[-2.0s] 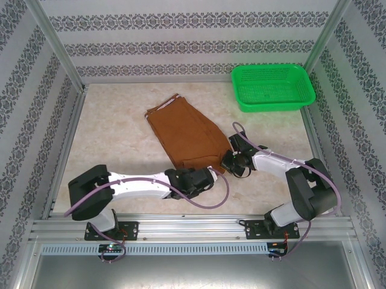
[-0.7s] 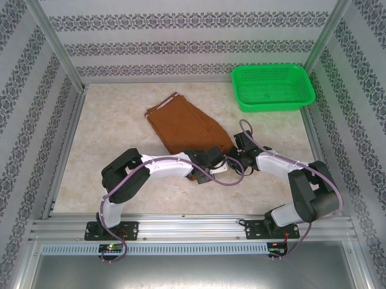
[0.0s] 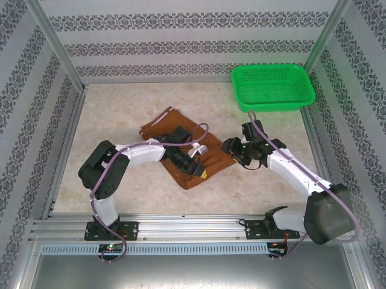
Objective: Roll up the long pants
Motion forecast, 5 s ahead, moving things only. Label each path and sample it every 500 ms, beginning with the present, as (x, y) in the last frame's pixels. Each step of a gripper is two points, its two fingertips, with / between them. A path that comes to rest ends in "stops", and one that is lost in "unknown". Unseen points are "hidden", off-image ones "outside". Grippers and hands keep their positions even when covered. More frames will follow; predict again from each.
brown pants: (187, 147) (181, 148) (176, 149) (172, 151) (171, 151) (177, 148) (190, 146) (197, 148) stops
robot's left gripper: (204, 177)/(205, 177) (199, 178)/(199, 177) (197, 172)/(197, 171) (196, 172)/(196, 172) (195, 172)/(196, 171) (192, 168)/(192, 168) (177, 159)/(181, 161) (195, 175)/(195, 176) (197, 184)/(197, 184) (204, 182)/(207, 192) (202, 185)/(203, 195)
robot's right gripper: (223, 150)/(232, 157) (220, 155)/(230, 162) (211, 161)/(220, 167) (200, 161)/(215, 170) (199, 159)/(215, 168) (199, 159)/(200, 160) (218, 162)/(219, 163) (220, 172)/(222, 173) stops

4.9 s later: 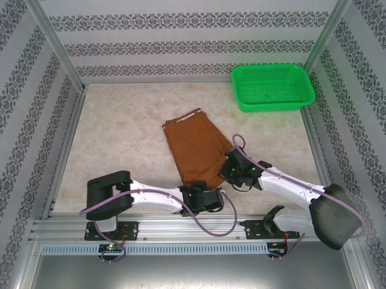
brown pants: (197, 148) (204, 143) (205, 144) (197, 156) (188, 165) (181, 161) (175, 162) (179, 162) (184, 163) (188, 165) (192, 166)
robot's left gripper: (202, 185)/(203, 196) (204, 181)/(204, 182) (206, 187)/(206, 188) (211, 185)/(211, 186) (195, 188)/(196, 188) (194, 181)/(194, 180) (190, 174)/(192, 174) (189, 168)/(202, 184) (197, 174)/(205, 190) (202, 183)/(204, 184) (207, 180)/(208, 180)
robot's right gripper: (221, 174)/(223, 175) (222, 170)/(224, 171) (225, 170)/(227, 171) (218, 156)/(230, 163) (220, 152)/(232, 160) (207, 162)/(221, 169) (206, 168)/(208, 169) (212, 172)/(215, 173) (213, 173)/(215, 174) (218, 168)/(231, 176) (215, 164)/(228, 172)

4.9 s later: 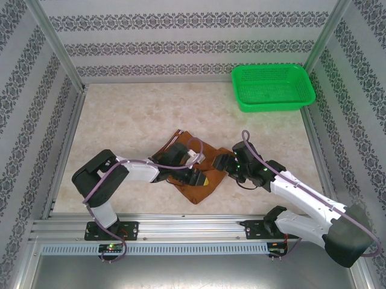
brown pants: (192, 166) (191, 166) (191, 165) (200, 163) (200, 161) (205, 158) (204, 161) (204, 168) stops
robot's left gripper: (206, 182)/(207, 183) (207, 176)/(208, 176) (204, 178)/(205, 178) (198, 170)/(206, 180) (204, 181)/(208, 196) (208, 182)/(209, 184) (206, 181)/(208, 183) (204, 180)/(205, 180) (205, 182)/(207, 181) (191, 167)/(198, 170) (199, 170)/(208, 184)
robot's right gripper: (216, 164)/(229, 172) (214, 165)/(227, 173) (214, 170)/(214, 170) (223, 173)/(224, 174) (222, 173)/(224, 175) (226, 171)/(228, 172) (227, 153)/(239, 164) (221, 157)/(234, 168) (213, 165)/(222, 172) (218, 166)/(221, 168) (218, 172)/(221, 174)

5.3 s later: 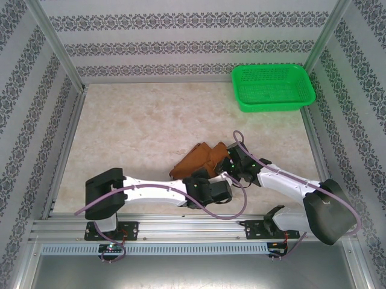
brown pants: (204, 167) (210, 164) (217, 169) (224, 173) (226, 172) (224, 170) (220, 168) (217, 166) (216, 167) (204, 164) (217, 121)
robot's left gripper: (203, 173)/(212, 189) (205, 176)/(208, 183) (226, 183)/(228, 185) (223, 182)/(224, 183) (218, 178)/(219, 177) (216, 176)/(217, 175) (214, 173)/(215, 173) (212, 173)/(212, 172) (211, 173)/(212, 172) (208, 169)/(209, 168) (170, 127)/(176, 126)
robot's right gripper: (217, 171)/(219, 173) (222, 168)/(225, 170) (233, 159)/(245, 172) (237, 148)/(249, 161) (232, 155)/(246, 169) (225, 162)/(239, 175) (219, 162)/(234, 174) (213, 163)/(230, 173) (211, 165)/(227, 175) (205, 163)/(211, 166) (212, 150)/(219, 154)

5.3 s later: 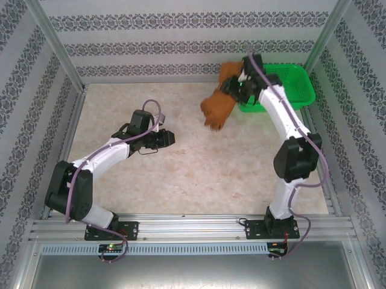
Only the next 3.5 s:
brown pants: (224, 95) (256, 68) (259, 74) (263, 81) (269, 93) stops
green plastic basket: (273, 88) (273, 88) (269, 88) (265, 88) stops
robot's left gripper: (172, 140)/(175, 139) (174, 141)/(176, 140) (172, 139)/(175, 139) (156, 137)/(165, 136) (127, 125)/(136, 125) (106, 141)/(128, 139) (110, 138)/(132, 137) (111, 135)/(132, 134)
robot's right gripper: (223, 91)/(229, 97) (258, 63)/(262, 70) (260, 81)/(264, 88) (240, 69)/(259, 72) (238, 104)/(261, 104) (234, 133)/(257, 130) (252, 137)/(273, 137) (251, 132)/(272, 133)

